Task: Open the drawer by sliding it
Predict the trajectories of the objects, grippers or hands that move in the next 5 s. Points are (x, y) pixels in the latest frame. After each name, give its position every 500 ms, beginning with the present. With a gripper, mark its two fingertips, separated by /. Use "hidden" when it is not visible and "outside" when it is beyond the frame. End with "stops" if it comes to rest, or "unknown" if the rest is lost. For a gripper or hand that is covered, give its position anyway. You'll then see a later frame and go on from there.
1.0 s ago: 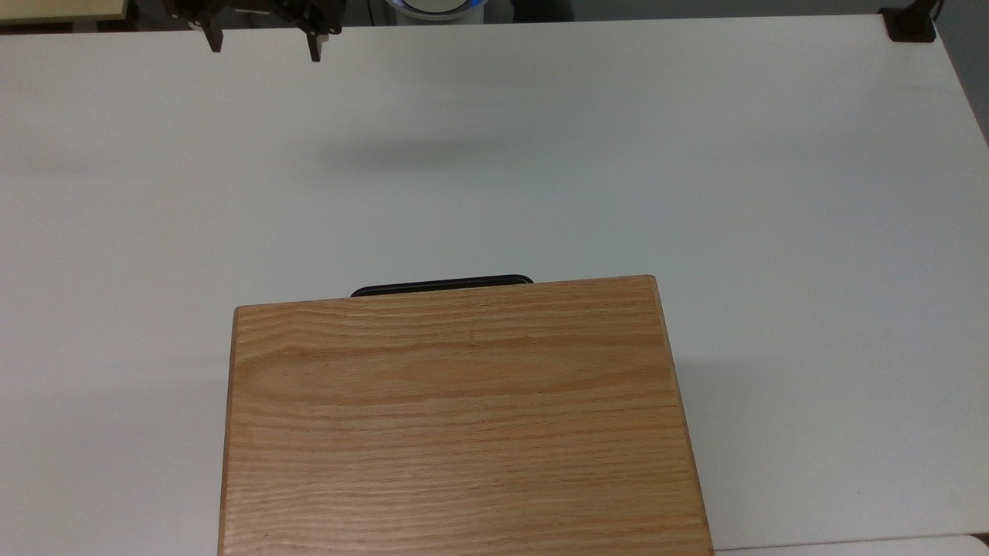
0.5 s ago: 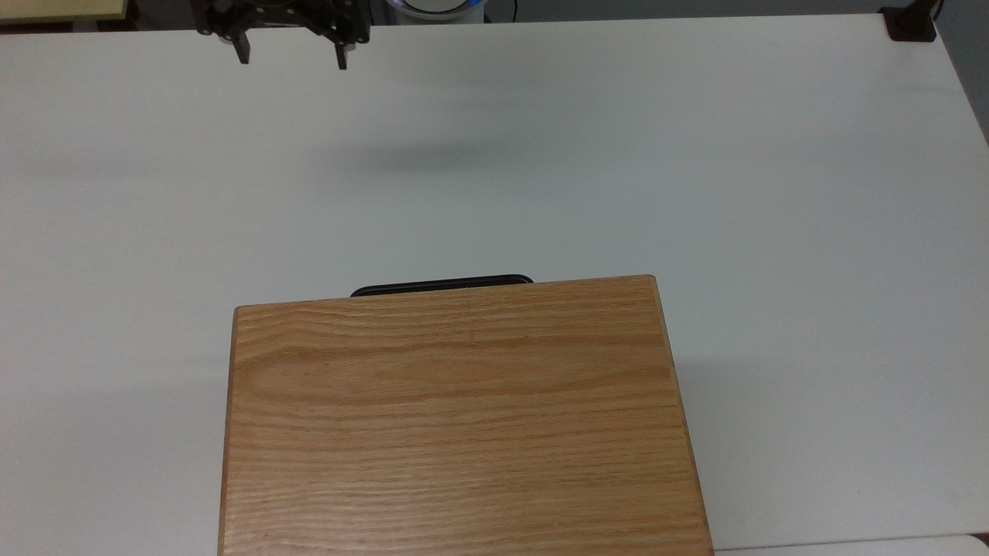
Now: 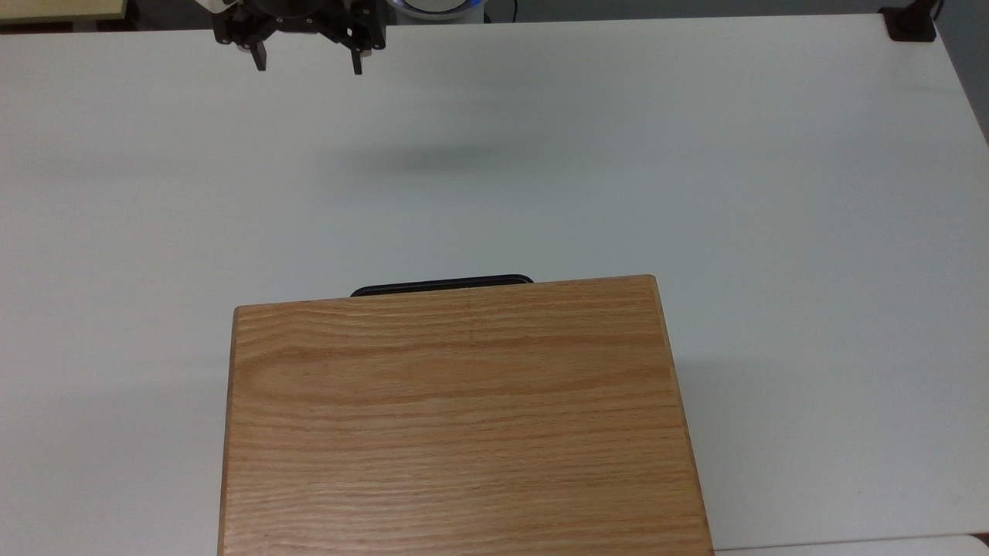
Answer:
wooden drawer with black handle: (456, 429) (456, 429) (456, 429) (456, 429) (456, 429) (456, 429) (456, 429) (456, 429) (456, 386) (464, 277) (468, 205)
gripper: (268, 66)/(355, 69) (303, 82)/(390, 80) (342, 128)/(432, 129) (354, 187)/(432, 151) (380, 257)/(429, 226) (431, 281)/(441, 272) (431, 281)/(439, 273) (437, 310)/(445, 298) (440, 282)/(445, 274) (456, 168)/(462, 161) (476, 74)/(482, 65)

